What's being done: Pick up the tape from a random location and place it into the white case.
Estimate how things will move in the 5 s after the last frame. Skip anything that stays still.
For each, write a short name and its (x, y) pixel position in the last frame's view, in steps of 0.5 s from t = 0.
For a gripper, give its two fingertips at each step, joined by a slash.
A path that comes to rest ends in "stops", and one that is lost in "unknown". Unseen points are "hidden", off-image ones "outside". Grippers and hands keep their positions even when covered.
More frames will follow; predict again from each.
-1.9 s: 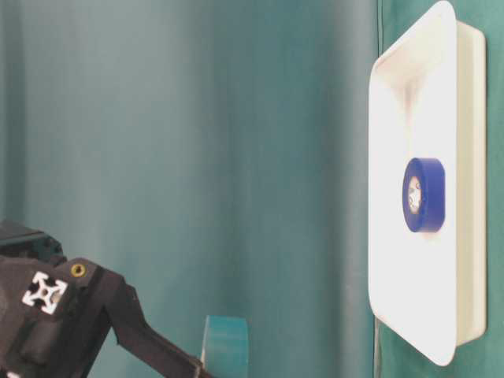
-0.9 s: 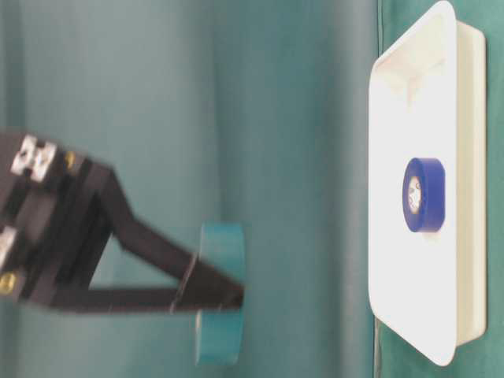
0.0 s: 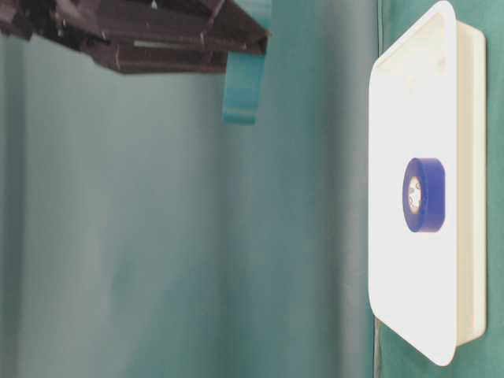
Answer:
green tape roll: (248, 52) (253, 40) (240, 81) (249, 99) (255, 98) (254, 100) (254, 100) (257, 100) (311, 102) (366, 103) (410, 104)
robot's right gripper: (256, 41)/(253, 56) (262, 31)/(258, 47) (246, 86)/(242, 90) (258, 118)/(253, 112) (260, 120)/(255, 112) (260, 121)/(255, 112) (260, 121)/(255, 112) (262, 122)/(257, 113) (342, 134)/(333, 125) (403, 132)/(393, 123) (424, 130)/(413, 121)

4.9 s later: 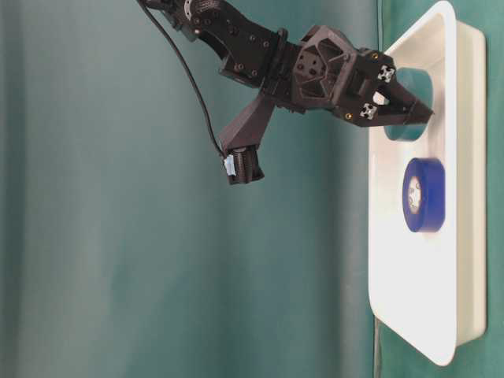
green tape roll: (408, 105) (416, 103) (424, 102) (431, 100) stops
robot's right gripper: (424, 131)/(413, 122) (430, 129)/(409, 112) (394, 142)/(368, 117) (307, 135)/(287, 110) (319, 156)/(294, 136) (316, 180)/(290, 166) (237, 109)/(230, 113) outside/(180, 1) outside outside outside

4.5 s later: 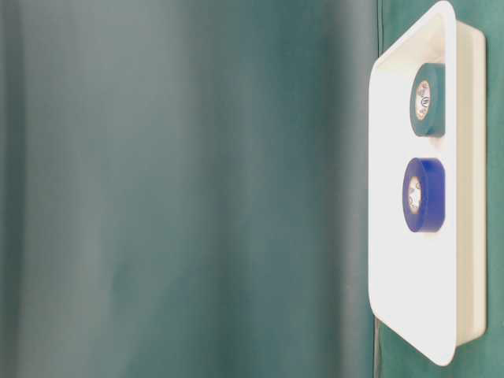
robot's left gripper: outside outside outside outside outside (229, 373)/outside outside outside outside outside (422, 373)/outside

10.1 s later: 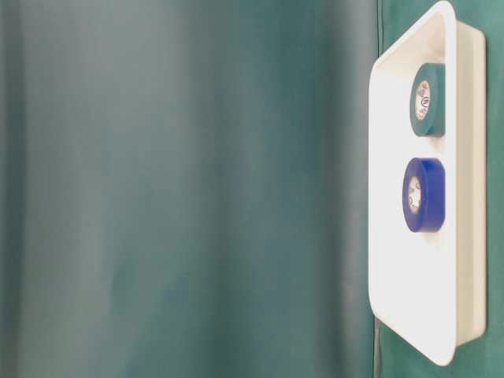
black tape roll: hidden hidden (259, 312) (263, 301) (268, 291) (271, 285) (272, 286) (327, 278) (403, 277) (423, 275) (433, 273)
robot's left gripper: outside outside (252, 277)/(254, 284) (259, 274)/(261, 273) (260, 282)/(262, 280) (262, 284)/(264, 281) (264, 285)/(265, 282) (310, 278)/(313, 276) (395, 274)/(400, 271) (406, 275)/(412, 273) (395, 275)/(425, 261)

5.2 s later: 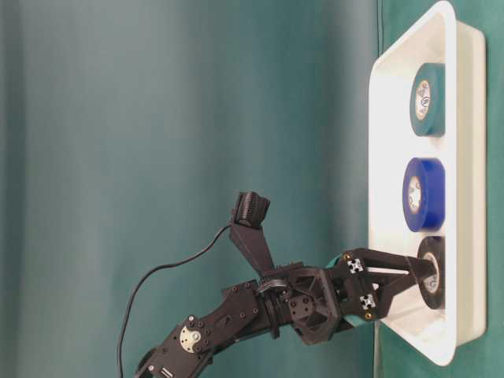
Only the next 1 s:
robot's left gripper: (395, 277)/(425, 264) (302, 290)/(320, 279) (292, 280)/(310, 278)

